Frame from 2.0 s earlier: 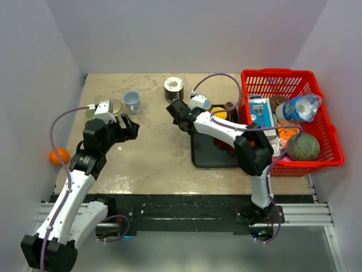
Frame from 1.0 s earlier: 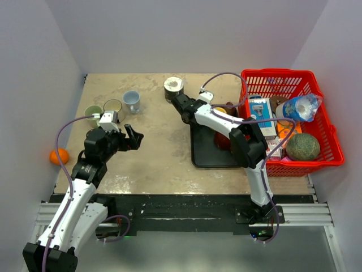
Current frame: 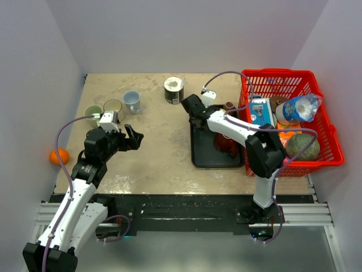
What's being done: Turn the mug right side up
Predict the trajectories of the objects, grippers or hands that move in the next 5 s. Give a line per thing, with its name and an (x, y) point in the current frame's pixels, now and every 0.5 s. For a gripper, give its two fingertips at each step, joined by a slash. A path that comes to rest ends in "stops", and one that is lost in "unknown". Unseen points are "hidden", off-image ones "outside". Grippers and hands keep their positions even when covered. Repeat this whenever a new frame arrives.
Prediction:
blue butterfly mug: hidden (199, 99) (185, 104) (172, 103) (160, 102) (160, 100) (162, 100) (160, 103) (159, 105) (155, 105) (157, 99)
robot's left gripper: (125, 134)/(142, 135) (134, 135)/(149, 137) (153, 121)/(160, 129) (165, 121)/(167, 123) (163, 117)/(163, 116) (162, 116)/(162, 116) (162, 117)/(163, 116) (161, 117)/(162, 117) (154, 115)/(157, 115) (151, 112)/(155, 111) (153, 105)/(158, 105)
robot's right gripper: (197, 118)/(200, 119) (197, 109)/(201, 110) (186, 115)/(188, 116) (175, 112)/(176, 113) (165, 117)/(165, 118) (164, 115)/(165, 115) (163, 117)/(166, 117) (163, 120)/(173, 125) (173, 129)/(185, 137) (189, 130)/(204, 138) (195, 133)/(211, 139)

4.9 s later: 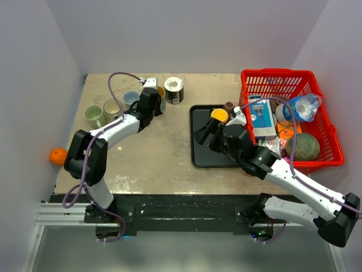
dark red mug: hidden hidden hidden hidden hidden hidden hidden hidden (219, 142) (213, 142) (198, 135)
robot's left gripper: (154, 106)/(158, 106) (151, 105)/(155, 104) (148, 104)/(155, 103) (142, 100)/(160, 97) (138, 108)/(156, 106) (137, 121)/(154, 120) (136, 126)/(154, 125) (136, 127)/(154, 126) (136, 127)/(154, 126) (137, 127)/(155, 127) (145, 135)/(160, 134)
robot's right gripper: (194, 133)/(211, 139) (194, 134)/(211, 140) (194, 134)/(211, 140) (200, 137)/(218, 142) (208, 142)/(229, 141) (215, 144)/(234, 141) (216, 151)/(235, 148) (216, 149)/(227, 147) (220, 149)/(224, 149) (217, 149)/(220, 149) (201, 143)/(204, 143)

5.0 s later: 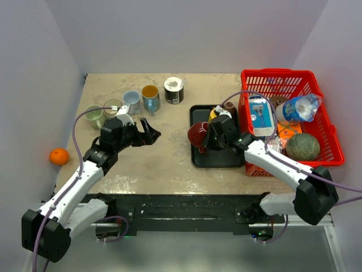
dark red mug: (199, 135) (182, 125) (170, 116) (170, 111) (172, 111) (174, 111) (173, 111) (162, 115) (128, 121) (98, 131) hidden
robot's left gripper: (144, 134)/(160, 133) (163, 144)/(171, 144) (172, 135)/(174, 136) (179, 132)/(179, 131) (177, 130)/(177, 129) (178, 130)/(178, 129) (179, 130)/(179, 130) (165, 132)/(167, 132) (129, 139)/(132, 138) (107, 146)/(110, 144) (102, 155)/(105, 153)
robot's right gripper: (202, 143)/(205, 144) (185, 135)/(187, 136) (174, 128)/(175, 129) (173, 124)/(174, 124) (175, 125)/(176, 126) (176, 125)/(177, 126) (177, 126)/(178, 127) (173, 133)/(183, 138) (178, 139)/(190, 146) (180, 141)/(194, 146) (181, 142)/(194, 147)

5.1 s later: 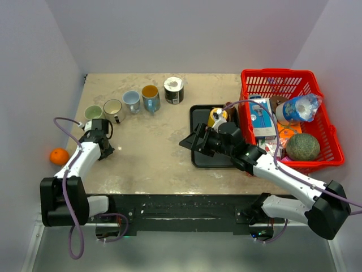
yellow mug: (218, 118) (218, 118) (218, 118) (218, 118) (217, 120) (217, 124) (216, 134) (211, 138) (209, 138) stops
robot's left gripper: (102, 156)/(105, 154) (97, 158)/(108, 151) (87, 143)/(105, 133) (105, 127)/(124, 123) (123, 129)/(138, 128) (123, 127)/(138, 128) (124, 132)/(139, 132) (125, 134)/(139, 134) (125, 135)/(139, 134) stops
robot's right gripper: (180, 143)/(193, 148) (181, 147)/(196, 151) (189, 133)/(207, 137) (196, 119)/(216, 119) (204, 112)/(222, 108) (206, 114)/(223, 108) (206, 129)/(223, 124) (200, 133)/(216, 128) (193, 132)/(208, 127) (191, 131)/(203, 126) (197, 130)/(206, 126)

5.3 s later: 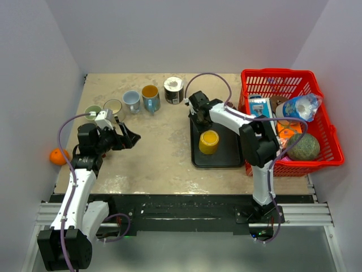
yellow mug: (209, 142) (205, 137) (202, 133) (188, 133) (179, 133) (174, 134) (169, 135) (163, 146) (165, 152) (167, 154) (168, 150)
robot's left gripper: (125, 137)/(139, 136) (125, 137)/(139, 136) (130, 136)/(143, 137) (153, 133)/(160, 141) (164, 133)/(169, 140) (175, 139)/(175, 139) (171, 140)/(171, 141) (161, 154)/(162, 155) (164, 161)/(164, 162) (164, 162)/(164, 164) (154, 137)/(164, 157)
robot's right gripper: (201, 133)/(203, 131) (200, 132)/(202, 131) (192, 118)/(193, 118) (179, 114)/(180, 114) (169, 114)/(170, 114) (169, 116)/(170, 115) (176, 124)/(188, 114) (178, 137)/(187, 122) (172, 149)/(174, 132) (169, 145)/(169, 144) (174, 145)/(175, 143)

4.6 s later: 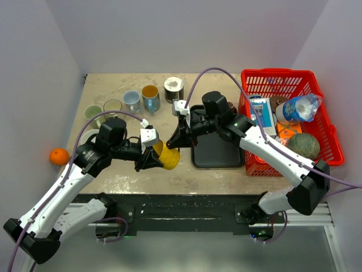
yellow mug: (167, 155) (168, 148) (147, 148) (130, 147) (128, 143) (125, 142) (122, 141) (122, 140) stops
robot's left gripper: (164, 162)/(164, 163) (146, 130)/(160, 147) (124, 121)/(146, 126) (123, 122)/(145, 127) (119, 117)/(142, 121) (118, 117)/(141, 120) (118, 117)/(141, 120) (117, 117)/(140, 120) (117, 117)/(140, 121) (126, 125)/(147, 130) (127, 125)/(148, 130)
robot's right gripper: (169, 145)/(169, 143) (175, 143)/(176, 141) (148, 148)/(150, 147) (135, 141)/(137, 140) (132, 139)/(134, 138) (129, 150)/(134, 147) (121, 144)/(127, 141) (119, 150)/(132, 143) (130, 137)/(145, 130) (198, 119)/(212, 119) (211, 112)/(225, 113)

